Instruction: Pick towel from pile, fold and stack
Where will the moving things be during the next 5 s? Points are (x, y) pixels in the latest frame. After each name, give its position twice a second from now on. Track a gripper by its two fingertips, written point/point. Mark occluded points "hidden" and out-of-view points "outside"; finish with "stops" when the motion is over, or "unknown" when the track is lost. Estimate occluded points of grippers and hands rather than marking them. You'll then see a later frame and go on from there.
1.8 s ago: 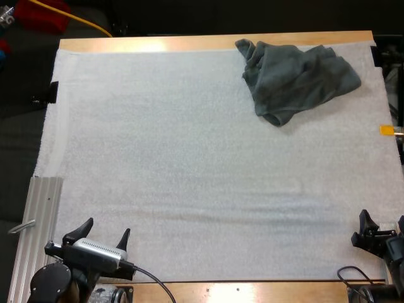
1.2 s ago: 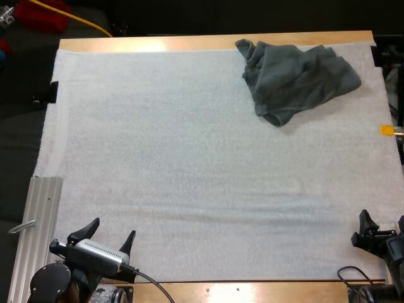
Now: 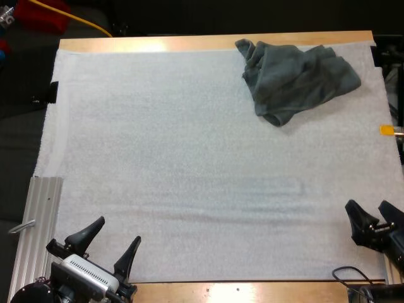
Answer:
robot's right gripper: (350, 206)/(387, 199) (346, 163)/(383, 157) (334, 119)/(366, 117) (316, 108)/(347, 108) (288, 99)/(316, 103) (280, 88)/(305, 96) (272, 74)/(295, 83) (267, 76)/(290, 86) (252, 80)/(274, 88) (258, 85)/(271, 90) (263, 87)/(264, 87)

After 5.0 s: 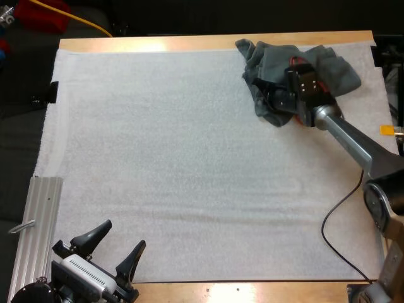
dark grey towel: (285, 79) (286, 80) (278, 92) (270, 105) (245, 141) (234, 160) (229, 160) (226, 157) stops
robot's left gripper: (112, 227)/(141, 244) (112, 227)/(141, 244) (112, 227)/(141, 244) (113, 228)/(142, 245) (113, 228)/(142, 245) (113, 228)/(142, 245) (113, 228)/(142, 245) (113, 228)/(142, 245) (115, 229)/(144, 247) (130, 241)/(154, 262) (133, 245)/(156, 266)
robot's right gripper: (263, 87)/(264, 87) (279, 62)/(280, 62) (291, 47)/(292, 46) (264, 67)/(265, 66) (233, 108)/(234, 107) (214, 155)/(215, 154) (192, 182)/(210, 155) (204, 185)/(225, 153) (242, 185)/(270, 156) (276, 186)/(308, 157) (292, 182)/(326, 159)

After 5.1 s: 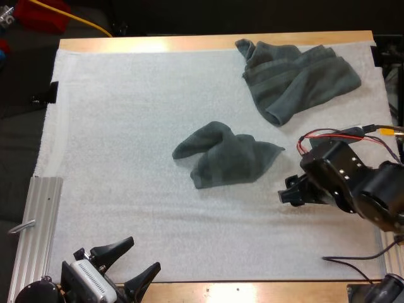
robot's left gripper: (134, 246)/(156, 267) (139, 251)/(160, 274) (139, 251)/(160, 274) (139, 251)/(160, 274) (139, 251)/(160, 274) (139, 251)/(160, 274) (139, 251)/(160, 274) (147, 235)/(165, 247) (160, 199)/(177, 200) (193, 187)/(210, 184) (196, 186)/(214, 181)
robot's right gripper: (291, 183)/(325, 162) (292, 167)/(324, 160) (287, 150)/(312, 155) (278, 140)/(300, 150) (270, 135)/(289, 148) (272, 134)/(283, 143) (277, 138)/(278, 139) (278, 148)/(279, 148) stops

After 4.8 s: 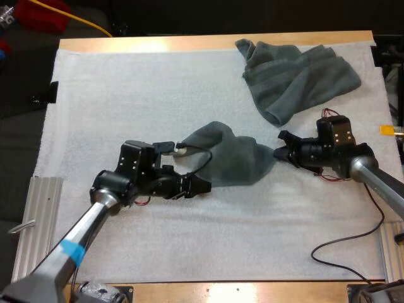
dark grey towel: (226, 157) (226, 157) (227, 156) (227, 153) (228, 147) (232, 153) (231, 165) (231, 187) (231, 211) (226, 214) (222, 207)
robot's left gripper: (196, 185)/(214, 181) (199, 185)/(217, 179) (202, 179)/(219, 172) (208, 181)/(212, 179) (210, 165)/(210, 165) (204, 156)/(204, 156) (182, 170)/(182, 170) (180, 192)/(181, 192) (172, 211)/(172, 212) (170, 212)/(170, 213) (180, 185)/(180, 186)
robot's right gripper: (279, 149)/(279, 150) (279, 149)/(279, 150) (279, 149)/(279, 150) (279, 150)/(279, 150) (282, 141)/(282, 141) (296, 139)/(297, 139) (285, 143)/(286, 143) (282, 156)/(283, 155) (285, 193)/(286, 193) (282, 193)/(283, 193) (274, 160)/(275, 160)

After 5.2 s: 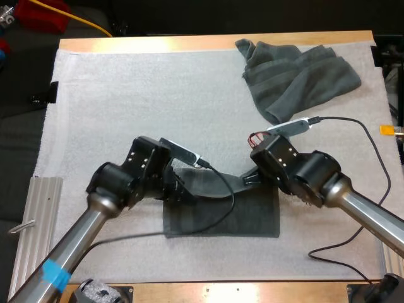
dark grey towel: (222, 205) (222, 199) (222, 196) (221, 191) (221, 189) (221, 186) stops
robot's left gripper: (185, 180)/(185, 180) (178, 169)/(179, 169) (184, 168)/(184, 168) (175, 154)/(179, 155) (165, 147)/(189, 148) (162, 151)/(187, 154) (151, 162)/(177, 166) (135, 195)/(163, 201) (126, 231)/(153, 239) (125, 236)/(152, 244) (127, 237)/(153, 245)
robot's right gripper: (274, 156)/(275, 155) (274, 155)/(275, 154) (270, 148)/(271, 148) (268, 139)/(268, 139) (243, 126)/(268, 119) (246, 132)/(272, 122) (265, 155)/(291, 142) (259, 197)/(286, 182) (284, 217)/(315, 205) (296, 224)/(328, 214) (277, 238)/(304, 230)

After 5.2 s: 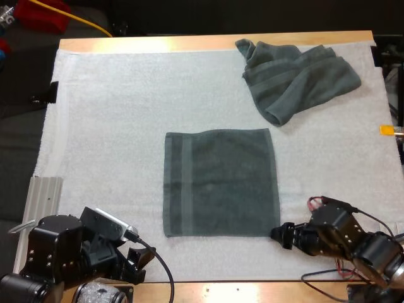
robot's left gripper: (128, 237)/(155, 246) (128, 237)/(154, 246) (128, 237)/(154, 246) (128, 237)/(154, 246) (128, 237)/(154, 246) (139, 235)/(164, 241) (154, 231)/(177, 232) (164, 229)/(186, 224) (167, 230)/(189, 224) (178, 233)/(197, 224) (180, 231)/(193, 226)
robot's right gripper: (273, 233)/(296, 229) (266, 233)/(286, 232) (258, 229)/(277, 229) (266, 226)/(279, 228) (271, 226)/(278, 227) (274, 226)/(275, 226) stops

